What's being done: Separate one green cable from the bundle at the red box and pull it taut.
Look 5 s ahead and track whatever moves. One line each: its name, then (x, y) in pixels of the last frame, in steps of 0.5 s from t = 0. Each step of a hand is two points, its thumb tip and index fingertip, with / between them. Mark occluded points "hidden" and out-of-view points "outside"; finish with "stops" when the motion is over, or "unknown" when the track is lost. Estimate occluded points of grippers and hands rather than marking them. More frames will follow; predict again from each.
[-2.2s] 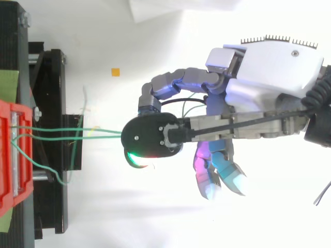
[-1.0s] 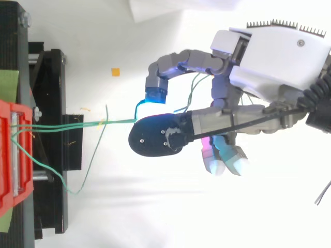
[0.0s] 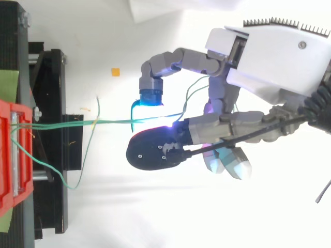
green cable: (129, 121) (129, 122) (129, 122) (130, 124) (130, 125) (130, 123) (132, 118) (131, 117) (131, 120) (131, 123) (131, 128)
green cable: (123, 122) (123, 123) (123, 124) (123, 126) (123, 127) (123, 125) (125, 120) (124, 120) (124, 122) (91, 133) (85, 142)
green cable: (67, 185) (67, 187) (66, 184) (66, 183) (66, 183) (66, 183) (65, 182) (66, 182) (66, 182) (62, 169) (64, 168)
robot hand: (128, 154)/(146, 140) (129, 159)/(147, 138) (131, 164)/(148, 135) (129, 171)/(147, 136) (123, 173)/(146, 137) (115, 149)/(146, 133) (125, 156)/(147, 131) (135, 165)/(148, 129) (109, 105)/(147, 128) (116, 122)/(148, 129) (118, 135)/(148, 131)

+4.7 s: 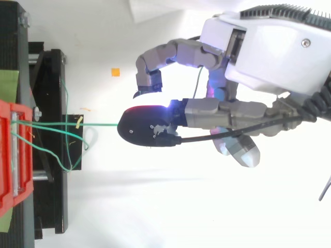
green cable: (131, 125) (131, 130) (131, 129) (131, 129) (131, 127) (131, 128) (131, 132) (131, 138) (129, 145) (123, 159) (122, 157)
green cable: (78, 137) (90, 145) (88, 145) (85, 144) (83, 141) (85, 143) (82, 143) (80, 146) (82, 149) (79, 153) (81, 154)
green cable: (60, 163) (66, 172) (64, 169) stops
robot hand: (118, 129)/(148, 130) (117, 138)/(147, 131) (119, 142)/(147, 132) (122, 146)/(148, 132) (126, 148)/(147, 133) (124, 149)/(145, 134) (122, 152)/(142, 139) (122, 156)/(141, 144) (120, 163)/(138, 154) (116, 174)/(132, 170) (115, 172)/(130, 168)

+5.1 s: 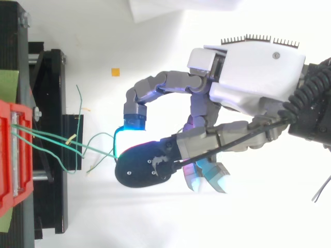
green cable: (122, 158) (122, 159) (122, 159) (122, 159) (122, 157) (122, 157) (122, 159) (124, 174) (135, 174) (147, 171) (158, 169)
green cable: (81, 154) (80, 155) (80, 155) (80, 155) (80, 155) (80, 155) (80, 156) (76, 167) (71, 180) (67, 188) (66, 189)
green cable: (63, 167) (63, 167) (63, 167) (63, 167) (63, 167) (63, 167) (63, 167) (62, 176) (64, 185) (66, 189) (68, 188)
robot hand: (116, 174)/(129, 168) (121, 183)/(129, 169) (123, 187)/(130, 170) (124, 190)/(130, 170) (125, 189)/(130, 167) (125, 190)/(131, 167) (125, 193)/(132, 169) (134, 209)/(138, 184) (174, 206)/(172, 183) (214, 200)/(207, 178) (242, 197)/(233, 176)

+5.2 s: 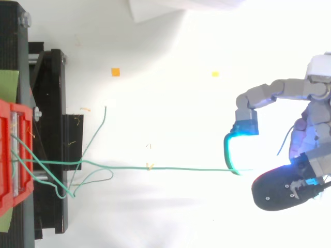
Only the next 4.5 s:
green cable: (163, 168) (163, 171) (159, 177) (155, 179) (150, 180) (144, 185) (142, 187) stops
green cable: (66, 189) (66, 189) (66, 189) (67, 188) (67, 183) (69, 180) stops
robot hand: (253, 196)/(243, 175) (255, 200)/(245, 179) (248, 207)/(239, 186) (244, 211)/(233, 190) (238, 216)/(224, 193) (231, 227)/(214, 201) (229, 232)/(209, 204) stops

